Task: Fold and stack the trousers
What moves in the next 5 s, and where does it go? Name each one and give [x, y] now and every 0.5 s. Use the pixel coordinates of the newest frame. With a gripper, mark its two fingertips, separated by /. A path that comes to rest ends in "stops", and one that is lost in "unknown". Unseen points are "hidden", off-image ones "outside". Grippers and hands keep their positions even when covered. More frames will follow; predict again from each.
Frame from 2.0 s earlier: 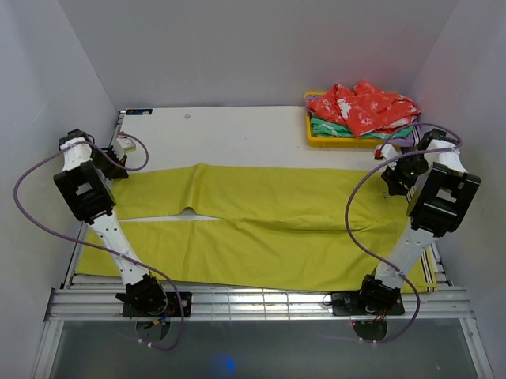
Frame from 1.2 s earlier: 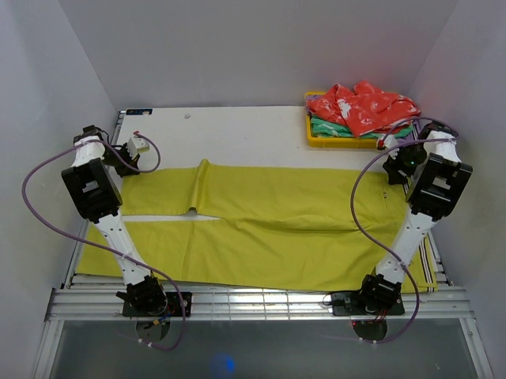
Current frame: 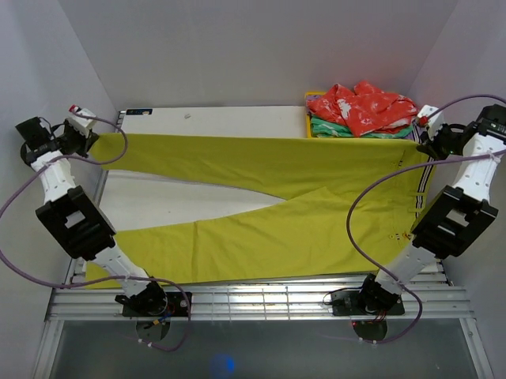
yellow-green trousers: [289, 208] [284, 222] [279, 237] [272, 232] [267, 218] stops
robot's left gripper: [97, 136]/[97, 136] [85, 225]/[85, 225] [111, 276]/[111, 276] [110, 262]/[110, 262] [108, 200]/[108, 200] [97, 189]/[107, 200] [116, 213]/[120, 225] [115, 221]/[118, 234] [115, 226]/[118, 239] [114, 229]/[114, 229] [99, 194]/[99, 194]
robot's right gripper: [419, 148]/[419, 148] [422, 218]/[422, 218] [412, 253]/[412, 253] [410, 230]/[410, 230] [412, 228]/[413, 228] [415, 223]/[416, 222] [416, 222]/[416, 222] [416, 223]/[416, 222] [416, 223]/[416, 222] [416, 223]/[416, 223] [421, 200]/[421, 200]

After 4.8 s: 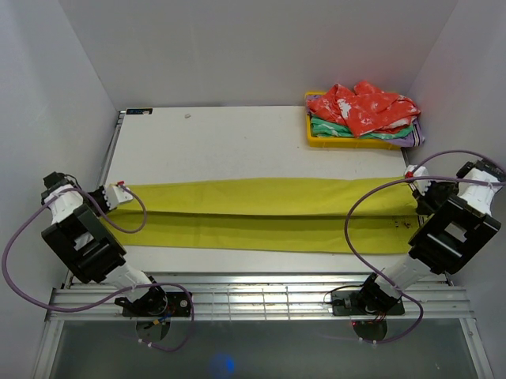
robot's left gripper: [106, 210]/[106, 210] [88, 201]/[88, 201] [98, 235]/[98, 235] [99, 218]/[99, 218] [95, 224]/[95, 224] [97, 235]/[97, 235] [81, 215]/[93, 231] [125, 211]/[137, 222] [161, 192]/[173, 203] [258, 166]/[266, 175] [282, 183]/[285, 185]
robot's right gripper: [419, 212]/[419, 212] [413, 218]/[414, 218] [402, 252]/[402, 252] [415, 218]/[415, 218] [415, 238]/[415, 237] [406, 255]/[406, 255] [430, 237]/[438, 220] [405, 229]/[415, 215] [388, 249]/[396, 235] [368, 189]/[378, 178] [330, 183]/[339, 178]

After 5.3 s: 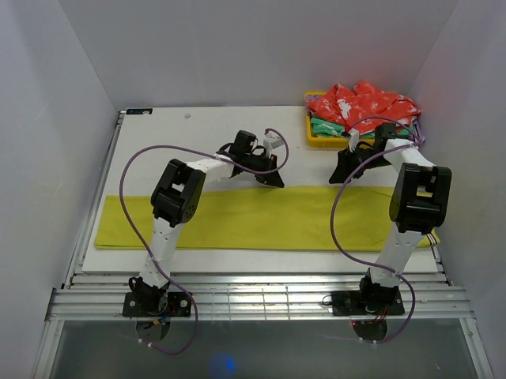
robot's left gripper: [285, 187]/[285, 187] [289, 194]/[289, 194] [287, 187]/[289, 189] [291, 199]/[297, 203] [295, 207]/[304, 209] [299, 202]/[308, 204] [304, 211]/[313, 211] [311, 205]/[311, 205] [311, 189]/[311, 189] [306, 171]/[311, 174] [241, 141]/[259, 147]
robot's right gripper: [328, 182]/[335, 176] [320, 195]/[323, 190] [325, 213]/[325, 213] [323, 220]/[323, 220] [322, 217]/[322, 217] [323, 218]/[323, 218] [323, 219]/[323, 219] [322, 228]/[328, 204] [321, 240]/[322, 231] [316, 234]/[317, 229] [318, 228]/[323, 210]

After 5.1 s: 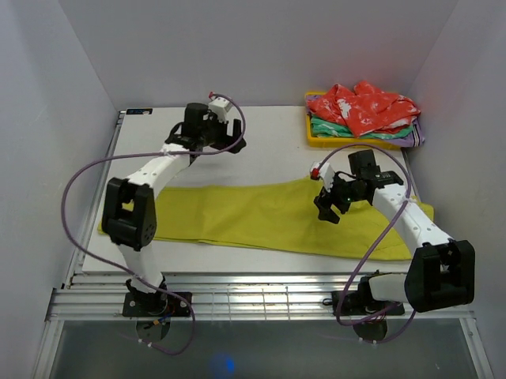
yellow-green trousers: [273, 219] [273, 219] [272, 219] [271, 219] [273, 218] [277, 218] [274, 217] [262, 214] [246, 210] [265, 213] [272, 213]
robot's left gripper: [227, 138]/[246, 144] [182, 194]/[202, 197] [137, 208]/[158, 204] [102, 202]/[126, 198] [96, 209]/[118, 204] [107, 218]/[125, 214] [123, 215]/[123, 215] [84, 189]/[84, 189] [134, 164]/[134, 164] [202, 174]/[202, 174] [235, 188]/[235, 188]
robot's right gripper: [319, 217]/[328, 199] [350, 222]/[365, 216] [355, 224]/[370, 220] [362, 214]/[378, 208] [364, 225]/[380, 220] [370, 224]/[386, 220] [369, 225]/[385, 220] [338, 222]/[353, 214] [365, 199]/[382, 195] [388, 219]/[406, 219] [383, 225]/[400, 225]

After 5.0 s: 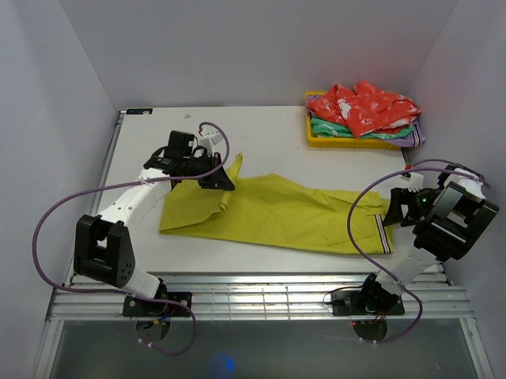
yellow-green trousers: [272, 213] [273, 214] [274, 214] [273, 214] [273, 213] [272, 213] [263, 211] [232, 201] [236, 200] [253, 203] [264, 203]
robot's left gripper: [235, 188]/[235, 188] [248, 200]/[248, 200] [248, 212]/[260, 213] [222, 184]/[238, 184] [155, 203]/[169, 198] [169, 214]/[175, 209] [166, 206]/[166, 206] [139, 176]/[139, 176] [181, 155]/[181, 155] [238, 160]/[238, 160] [284, 189]/[284, 189]
robot's right gripper: [383, 225]/[400, 225] [383, 225]/[400, 226] [383, 225]/[400, 226] [385, 225]/[403, 225] [390, 227]/[408, 228] [392, 229]/[409, 231] [378, 225]/[392, 228] [358, 220]/[369, 223] [329, 213]/[338, 217] [323, 214]/[323, 214] [322, 214]/[322, 214]

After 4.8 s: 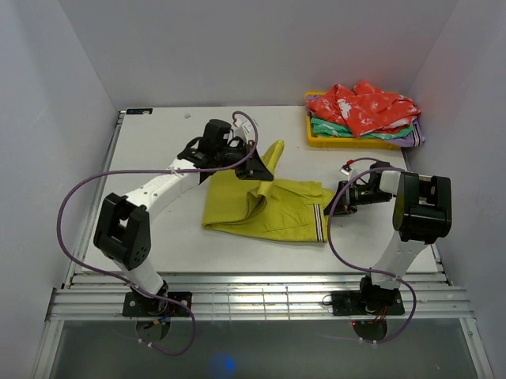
yellow-green trousers: [261, 202] [266, 203] [269, 204] [271, 205] [273, 204] stops
robot's left gripper: [273, 179]/[273, 179] [296, 205]/[296, 205] [311, 207]/[311, 207] [320, 215]/[320, 215] [324, 214]/[324, 214] [309, 208]/[324, 204] [246, 162]/[255, 161] [232, 183]/[238, 177] [219, 169]/[228, 165] [251, 187]/[274, 193] [263, 206]/[287, 208]
robot's right gripper: [322, 213]/[322, 213] [320, 216]/[321, 216] [319, 216]/[319, 217] [318, 217]/[318, 217] [317, 217]/[318, 217] [338, 206]/[340, 207] [327, 195]/[335, 192] [308, 232]/[314, 232] [310, 216]/[319, 213] [319, 213]/[335, 211] [332, 207]/[350, 209]

